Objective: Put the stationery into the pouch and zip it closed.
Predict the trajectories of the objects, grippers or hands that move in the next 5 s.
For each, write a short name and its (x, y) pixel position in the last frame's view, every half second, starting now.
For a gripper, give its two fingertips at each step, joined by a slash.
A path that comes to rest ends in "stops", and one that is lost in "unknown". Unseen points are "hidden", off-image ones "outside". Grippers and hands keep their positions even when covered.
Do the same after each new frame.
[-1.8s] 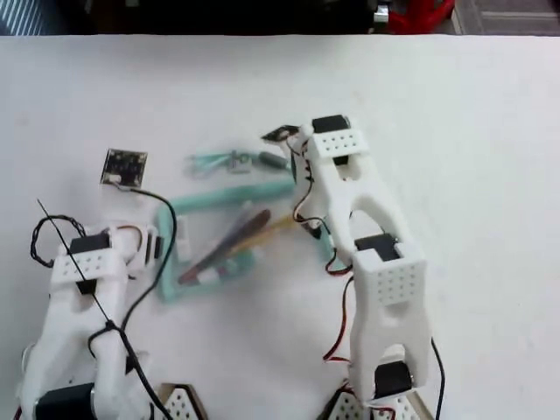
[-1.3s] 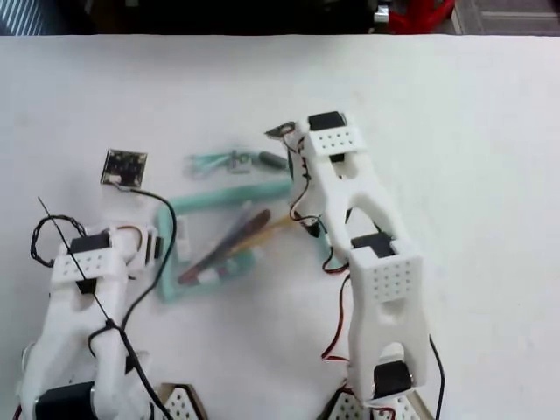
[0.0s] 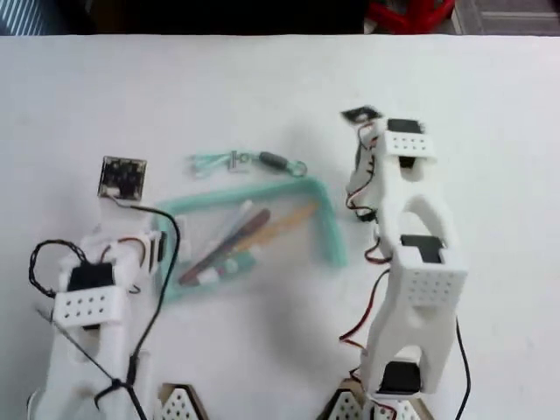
translucent teal zipper pouch: (248, 240) (241, 242) (236, 242) (235, 242) (235, 242) (233, 242) (223, 236) (197, 233) (153, 242) (145, 234) (149, 229)
dark maroon pen: (225, 247) (217, 249) (213, 249) (211, 249) (211, 249) (210, 248) (200, 246) (175, 242) (150, 236) hidden (149, 220)
yellow pen: (267, 233) (262, 234) (259, 234) (257, 234) (257, 234) (256, 233) (243, 228) (206, 222) (169, 220) hidden hidden
left gripper: (155, 255)/(167, 256) (144, 252)/(170, 258) (137, 246)/(161, 254) (135, 243)/(159, 253) (137, 244)/(160, 254) (137, 242)/(160, 253) (127, 235)/(150, 245) (122, 236)/(143, 246) (119, 237)/(141, 246) (107, 236)/(129, 244) (103, 218)/(126, 226)
right gripper: (362, 220)/(376, 219) (335, 231)/(350, 228) (334, 222)/(350, 218) (334, 221)/(350, 217) (335, 225)/(351, 221) (331, 226)/(347, 223) (306, 215)/(320, 210) (255, 202)/(265, 198) (185, 216)/(193, 210) (186, 212)/(193, 206) (189, 208)/(197, 201)

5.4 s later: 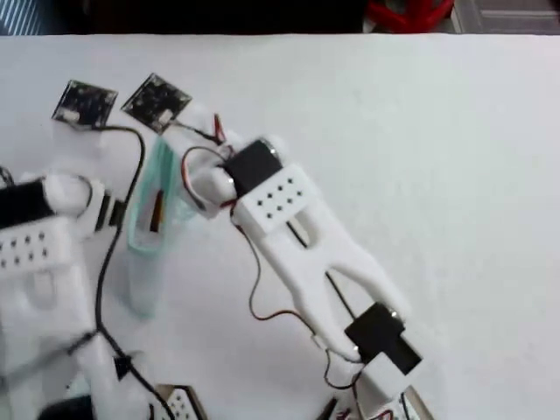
translucent teal zipper pouch: (156, 223) (155, 220) (157, 217) (163, 217) (149, 216) (139, 214) (124, 211) (115, 208) (177, 199) (227, 207) (219, 202)
dark maroon pen: (155, 216) (154, 216) (154, 215) (150, 213) (147, 212) (143, 214) hidden hidden hidden hidden hidden
yellow pen: (159, 207) (158, 207) (158, 207) (160, 204) (153, 208) (145, 208) (126, 191) (121, 187) (194, 181) (241, 199) (232, 196)
left gripper: (86, 213)/(116, 220) (73, 233)/(116, 233) (66, 247)/(122, 241) (75, 246)/(143, 242) (100, 243)/(165, 247) (113, 228)/(177, 230) (97, 216)/(139, 210) (94, 206)/(118, 198) (161, 194)/(186, 192) (211, 203)/(230, 206) (201, 201)/(220, 203)
right gripper: (188, 201)/(196, 195) (187, 201)/(195, 195) (188, 199)/(195, 193) (191, 194)/(199, 188) (181, 199)/(189, 193) (172, 203)/(180, 197) (171, 201)/(183, 193) (237, 167)/(254, 157) (312, 156)/(330, 149) (351, 153)/(370, 149) (310, 141)/(325, 131)

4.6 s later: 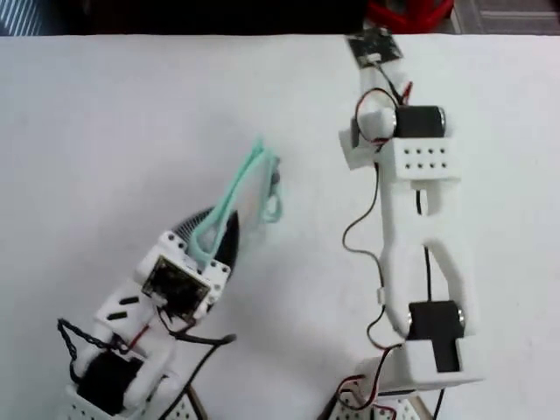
translucent teal zipper pouch: (235, 209) (214, 200) (214, 200) (215, 195) (215, 195) (213, 195) stops
yellow pen: (248, 204) (227, 194) (227, 194) (228, 191) (228, 191) (226, 191) (224, 191) (222, 191) hidden hidden hidden
left gripper: (220, 206)/(237, 210) (197, 200)/(216, 201) (197, 200)/(216, 201) (200, 194)/(217, 195) (200, 194)/(217, 195) (200, 193)/(215, 194) (198, 192)/(215, 193) stops
right gripper: (357, 152)/(376, 149) (298, 138)/(312, 126) (310, 136)/(332, 136) (254, 177)/(271, 164) (247, 170)/(279, 146) (240, 166)/(281, 136) (233, 169)/(279, 126) (228, 163)/(278, 111) (230, 155)/(282, 105) (232, 160)/(286, 110) (226, 157)/(281, 103)

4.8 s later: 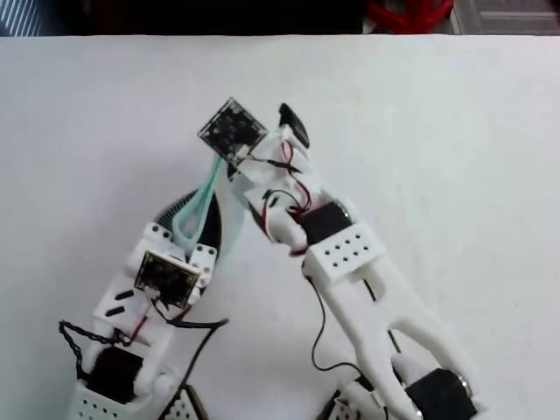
right gripper: (227, 158)/(283, 103) (223, 155)/(278, 102) (222, 152)/(277, 102) (244, 158)/(299, 114) (261, 170)/(317, 130) (244, 189)/(294, 149) (229, 174)/(280, 138) (236, 158)/(258, 144) (259, 124)/(272, 117) (272, 57)/(282, 52) (218, 62)/(228, 54)

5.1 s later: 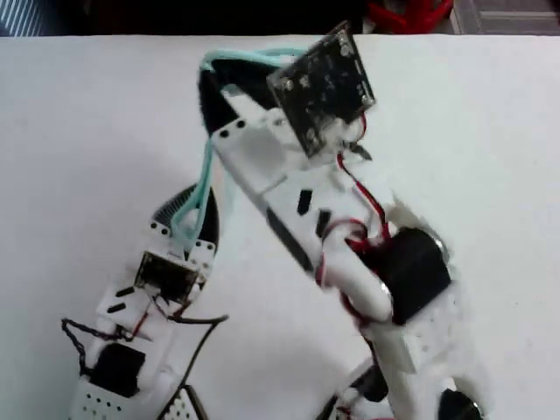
right gripper: (204, 66)/(214, 59) (233, 80)/(264, 63) (250, 114)/(294, 83) (266, 147)/(318, 110) (253, 173)/(308, 135) (233, 170)/(284, 131) (225, 157)/(277, 117) (221, 146)/(273, 108) (225, 136)/(257, 112) (237, 115)/(249, 108) (237, 96)/(248, 89)

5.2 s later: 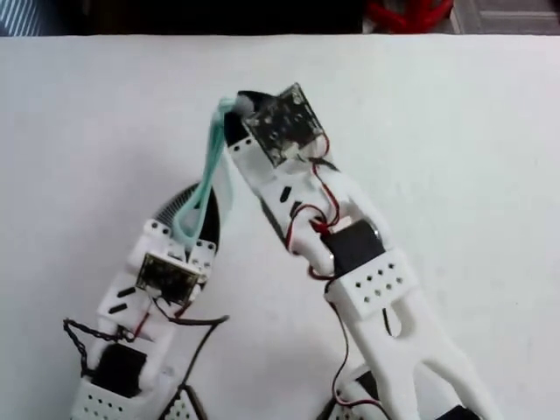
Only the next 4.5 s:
translucent teal zipper pouch: (207, 188) (207, 188) (202, 195) (198, 202) (209, 205) (217, 193) (196, 175) (209, 180) (224, 185) (238, 190)
left gripper: (200, 182)/(213, 185) (201, 180)/(213, 183) (198, 188)/(211, 191) (195, 196)/(208, 199) (208, 201)/(222, 205) (220, 178)/(231, 182) (198, 134)/(209, 136) (211, 139)/(222, 143) (226, 162)/(236, 168) (240, 185)/(249, 192)
right gripper: (228, 98)/(239, 91) (193, 122)/(202, 111) (241, 119)/(267, 100) (289, 117)/(333, 89) (335, 121)/(391, 89) (360, 136)/(422, 107) (356, 153)/(418, 123) (347, 165)/(413, 136) (329, 174)/(405, 146) (312, 183)/(397, 156)

